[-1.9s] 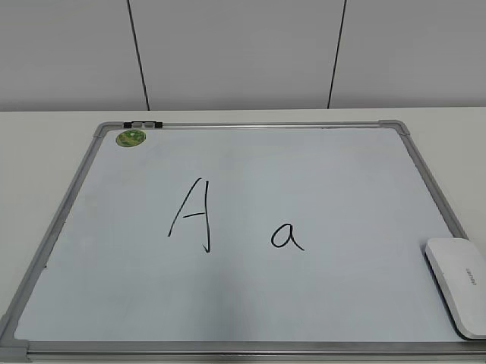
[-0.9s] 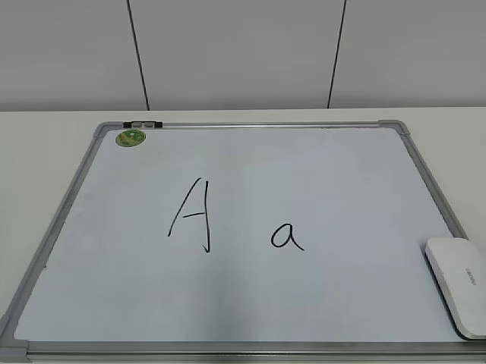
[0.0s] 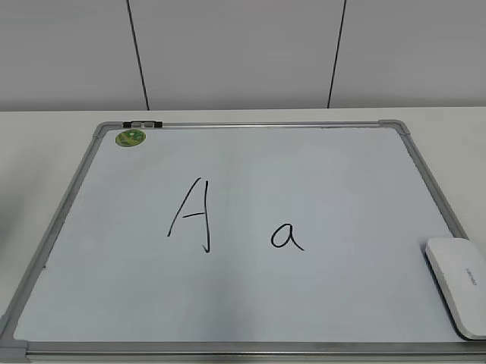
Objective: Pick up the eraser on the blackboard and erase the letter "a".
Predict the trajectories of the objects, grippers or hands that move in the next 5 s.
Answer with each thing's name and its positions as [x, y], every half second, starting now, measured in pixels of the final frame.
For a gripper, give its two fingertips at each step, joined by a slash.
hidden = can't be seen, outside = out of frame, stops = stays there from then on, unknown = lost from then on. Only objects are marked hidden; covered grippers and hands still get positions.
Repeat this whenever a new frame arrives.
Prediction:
robot's left gripper: outside [17, 160]/[39, 160] [44, 167]/[64, 167] [56, 187]/[75, 188] [50, 192]/[68, 192] [62, 200]/[79, 199] [66, 207]/[82, 207] [74, 208]/[78, 207] stops

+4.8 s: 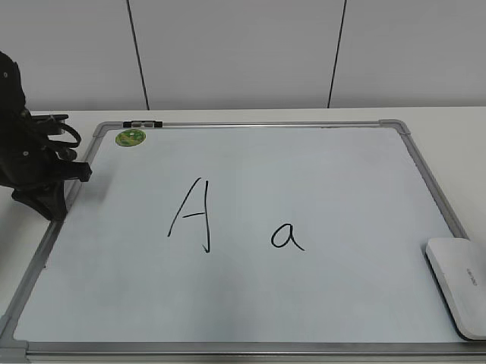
white board eraser: [465, 287] [465, 287] [465, 287] [465, 287] [465, 287] [465, 287] [464, 288] [459, 289] [442, 269] [411, 239] [358, 214]
robot's right gripper: outside [481, 284]/outside [458, 291]/outside [449, 286]/outside [438, 278]/outside [440, 284]/[484, 286] [442, 284]/[482, 286] [435, 282]/[476, 286] [425, 266]/[466, 269] [381, 240]/[419, 232] [315, 201]/[349, 191]

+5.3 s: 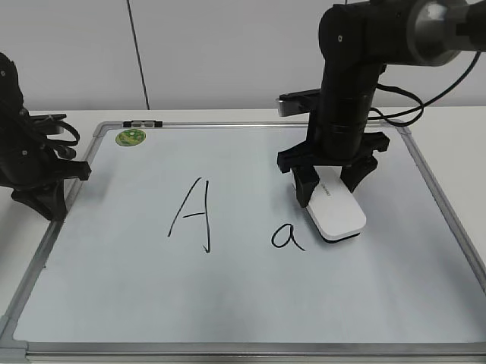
white board eraser: [328, 200] [318, 213] [315, 221] [317, 225] [309, 232] [294, 241] [312, 230] [346, 204] [388, 182] [424, 183] [426, 201]
robot's right gripper: [305, 200]/[338, 192] [294, 213]/[327, 207] [295, 225]/[328, 220] [295, 227]/[328, 221] [288, 232]/[321, 225] [267, 246]/[300, 235] [291, 233]/[323, 221] [322, 216]/[355, 207] [367, 176]/[403, 167] [401, 184]/[437, 178] [406, 198]/[442, 198]

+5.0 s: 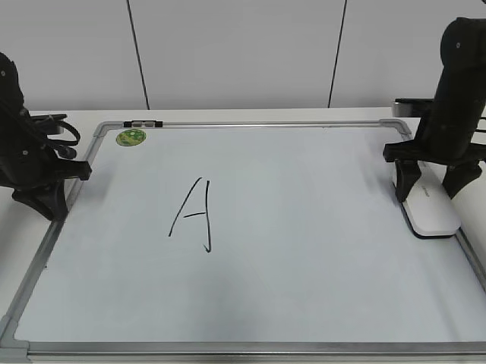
robot's left gripper: [78, 208]/[82, 208] [78, 208]/[82, 208] [78, 208]/[82, 208] [78, 208]/[82, 208] [59, 187]/[86, 187] [15, 140]/[58, 142] outside/[16, 59] outside outside stops
robot's right gripper: [406, 198]/[442, 198] [406, 196]/[441, 197] [403, 196]/[438, 197] [398, 191]/[443, 193] [403, 146]/[448, 148] [419, 96]/[468, 98] outside outside outside outside outside

